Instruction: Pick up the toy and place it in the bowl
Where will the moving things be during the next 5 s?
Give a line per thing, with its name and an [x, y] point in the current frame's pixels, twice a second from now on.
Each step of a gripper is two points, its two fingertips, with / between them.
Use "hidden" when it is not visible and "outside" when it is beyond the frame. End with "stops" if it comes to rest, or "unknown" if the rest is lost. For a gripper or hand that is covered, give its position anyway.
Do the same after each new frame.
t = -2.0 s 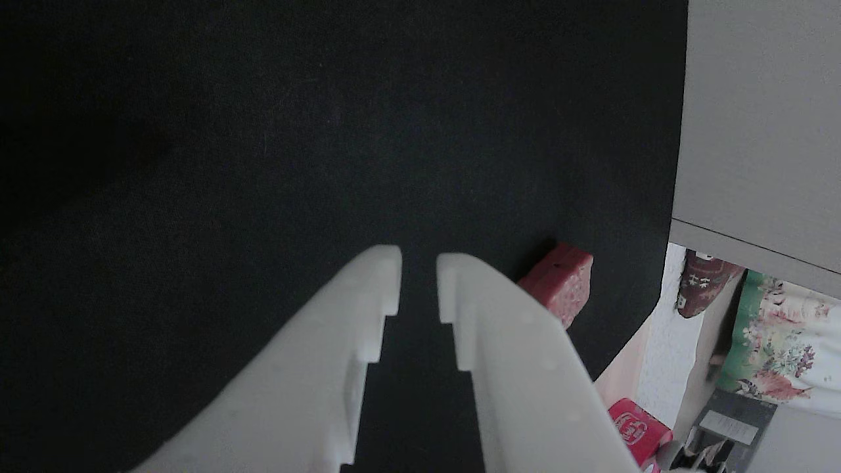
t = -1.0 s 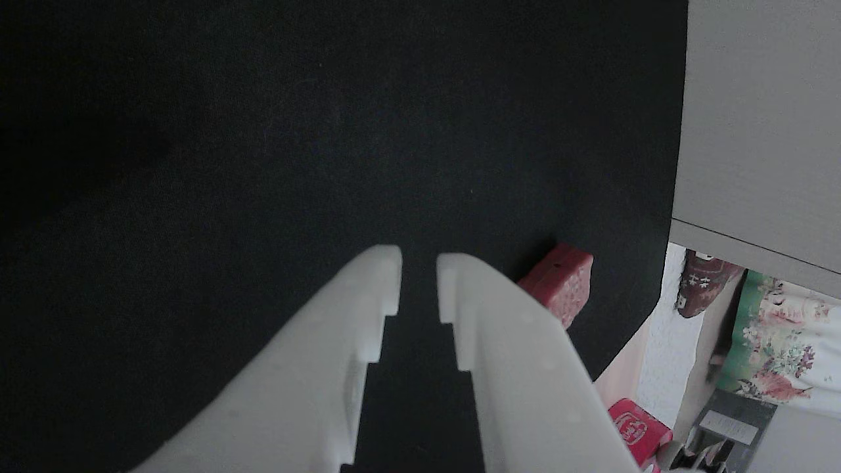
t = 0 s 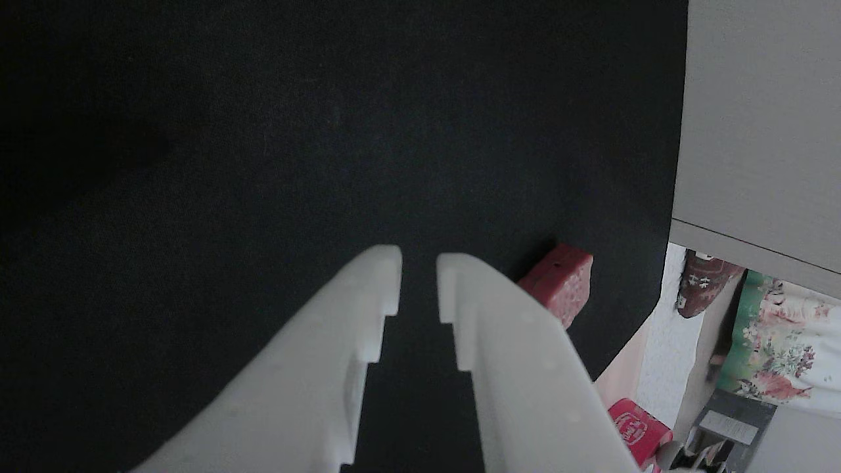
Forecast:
pink toy meat cube: [553, 290] [553, 290] [553, 289] [517, 275] [445, 220] [400, 127] [377, 80] [372, 77] [379, 127] [390, 166] [416, 159]

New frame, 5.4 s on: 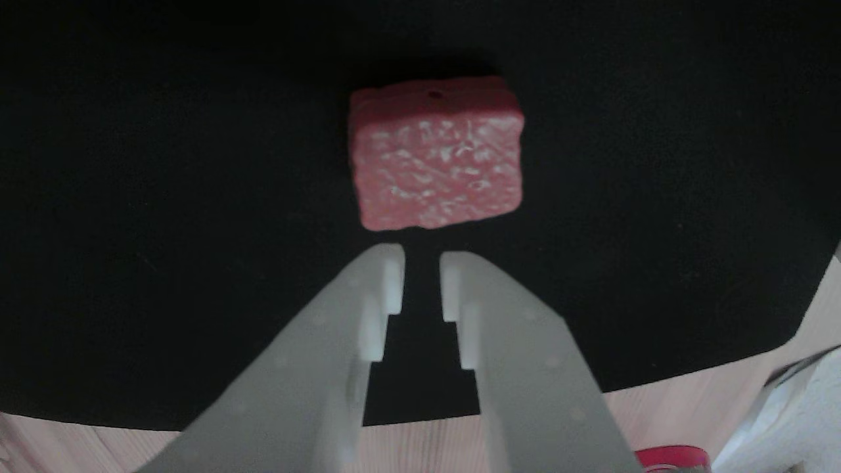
pink toy meat cube: [436, 154] [494, 161] [552, 168] [595, 177] [598, 230] [540, 256] [520, 260] [514, 260] stops
white robot gripper: [394, 247]/[449, 255] [394, 247]/[548, 260] [394, 247]/[647, 264] [394, 247]/[727, 268] [394, 247]/[727, 268] [394, 247]/[727, 268] [393, 247]/[727, 268] [389, 246]/[651, 262] [388, 246]/[632, 260] stops

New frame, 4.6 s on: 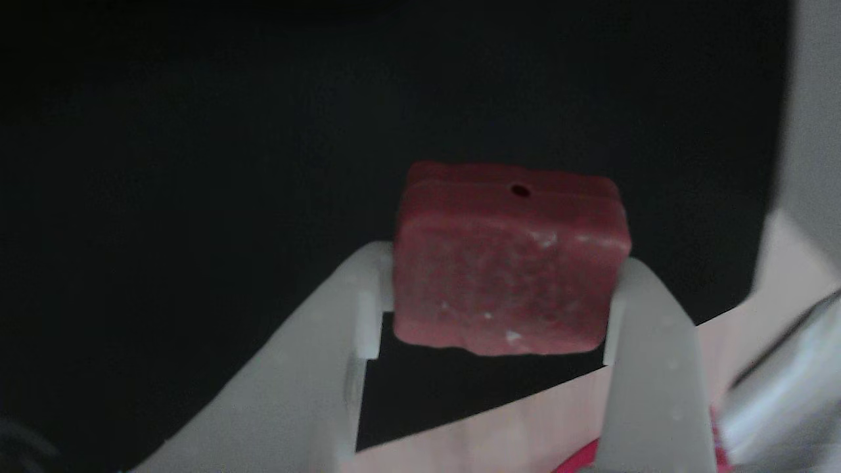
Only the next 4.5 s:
pink toy meat cube: [510, 259] [509, 259] [510, 260] [512, 261] [454, 222] [336, 142] hidden hidden hidden hidden
white robot gripper: [385, 244]/[629, 260] [384, 244]/[627, 261] [385, 246]/[630, 262] [387, 247]/[634, 262] [388, 248]/[599, 259] [390, 247]/[507, 253] [392, 246]/[452, 255] stops

